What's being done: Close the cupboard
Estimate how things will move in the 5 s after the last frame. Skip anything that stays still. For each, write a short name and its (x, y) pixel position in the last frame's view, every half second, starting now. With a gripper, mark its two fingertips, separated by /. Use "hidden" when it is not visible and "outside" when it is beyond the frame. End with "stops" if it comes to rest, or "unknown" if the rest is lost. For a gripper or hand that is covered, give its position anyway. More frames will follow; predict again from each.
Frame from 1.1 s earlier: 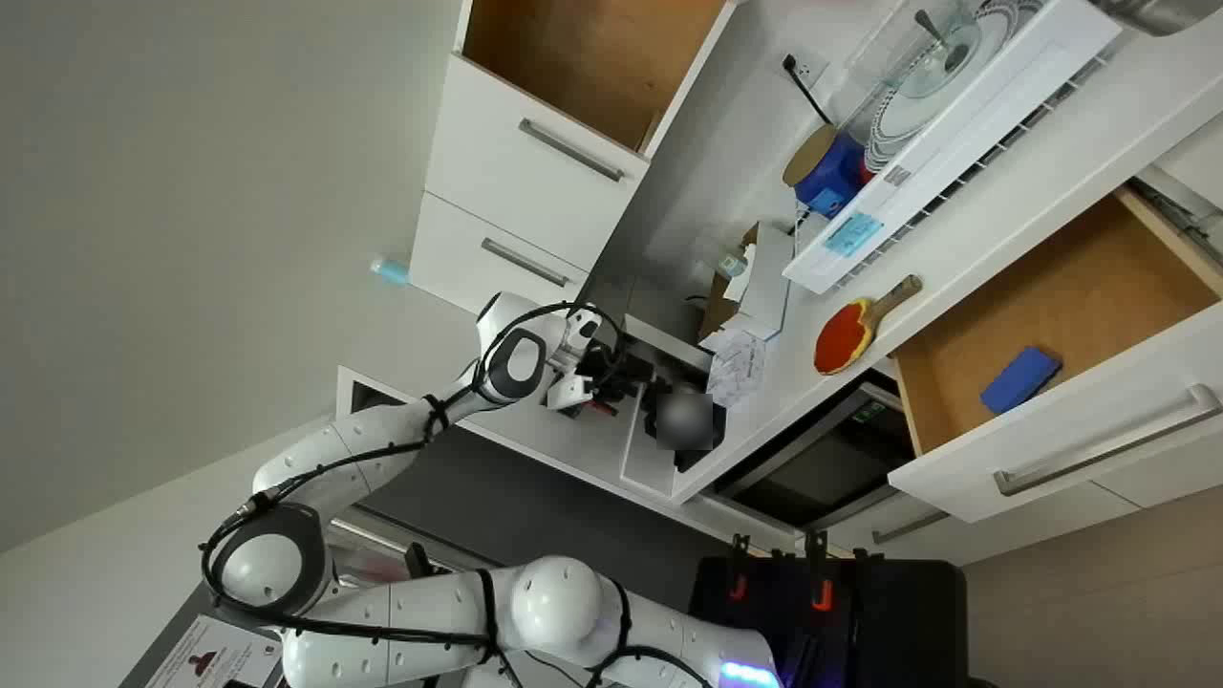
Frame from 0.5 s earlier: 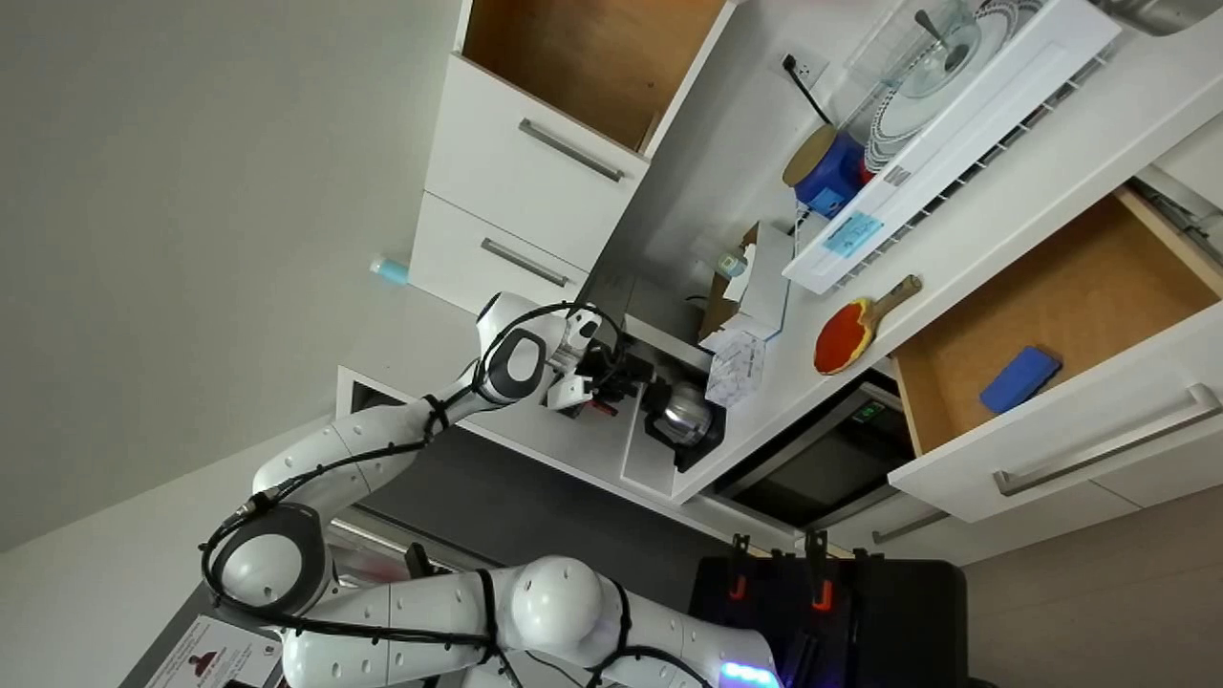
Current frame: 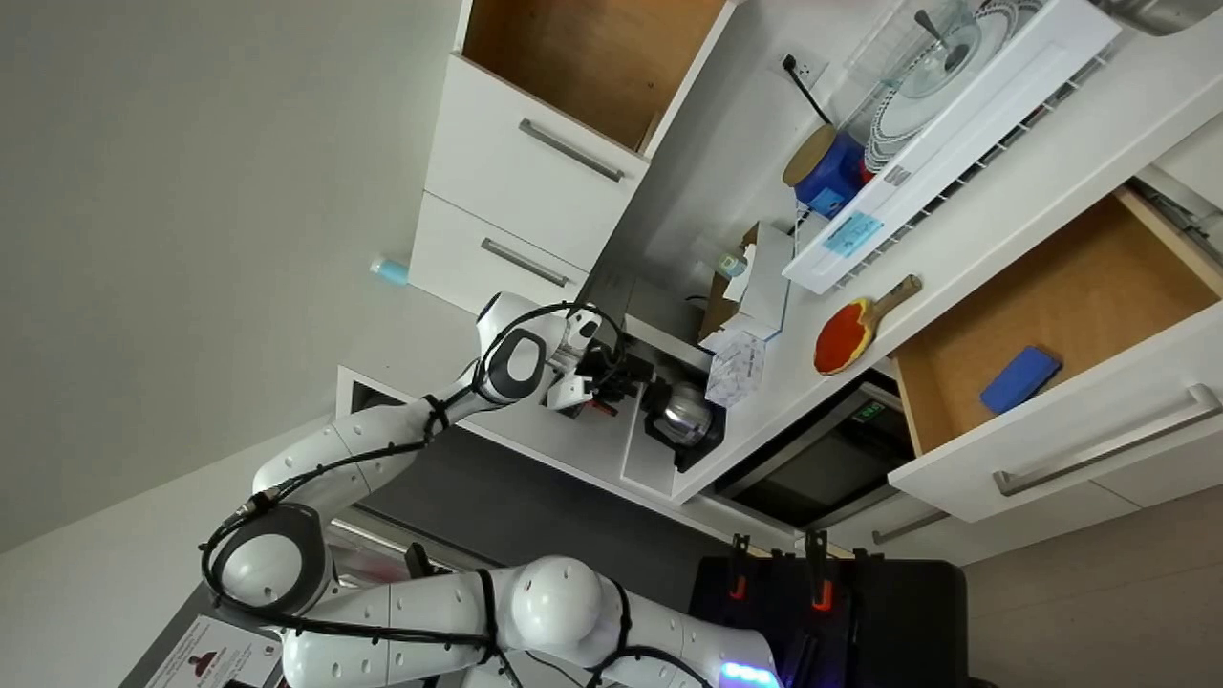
gripper: (663, 385)/(638, 393) (666, 371)/(641, 378) (675, 299)/(649, 300) (673, 197)/(645, 195) (691, 166)/(661, 160) (700, 99)/(666, 86) (709, 9)/outside outside outside outside outside

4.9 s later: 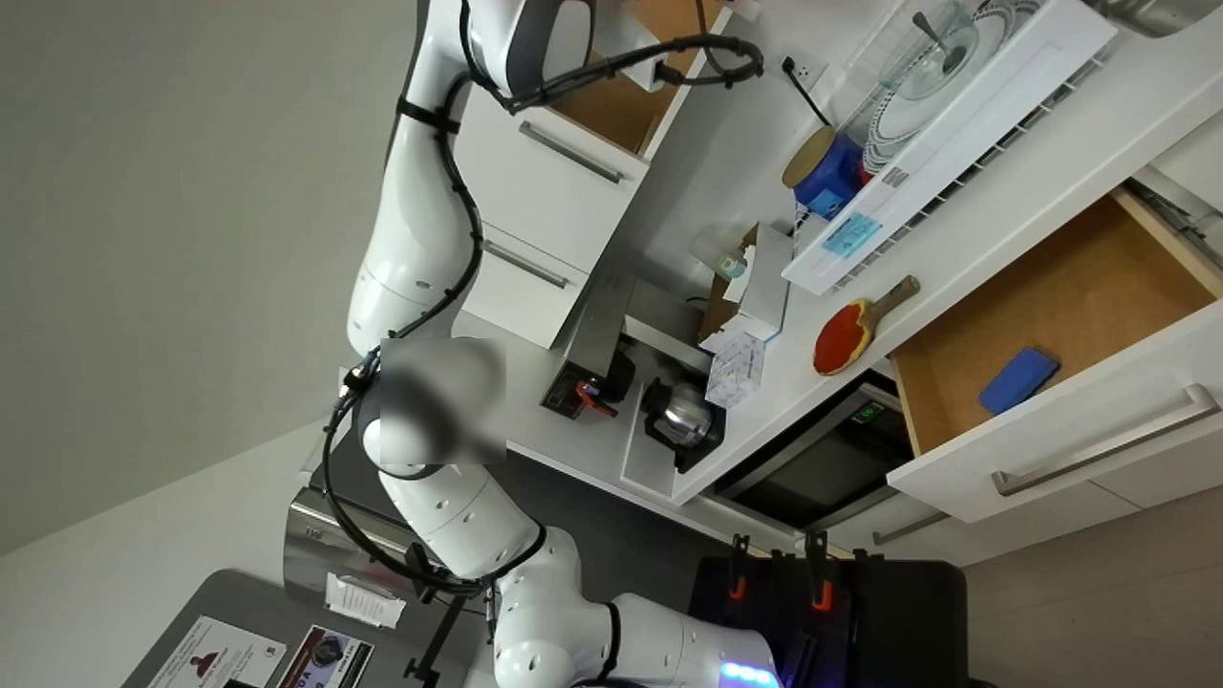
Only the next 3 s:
white cupboard door with metal handle: hidden (621, 4) (592, 21) (581, 36) (588, 43) (599, 41) (602, 40)
gripper: outside (702, 30)/(702, 30) (653, 100)/(653, 100) (624, 141)/(624, 141) (620, 144)/(620, 144) (610, 175)/(609, 175) (648, 192)/(648, 192)

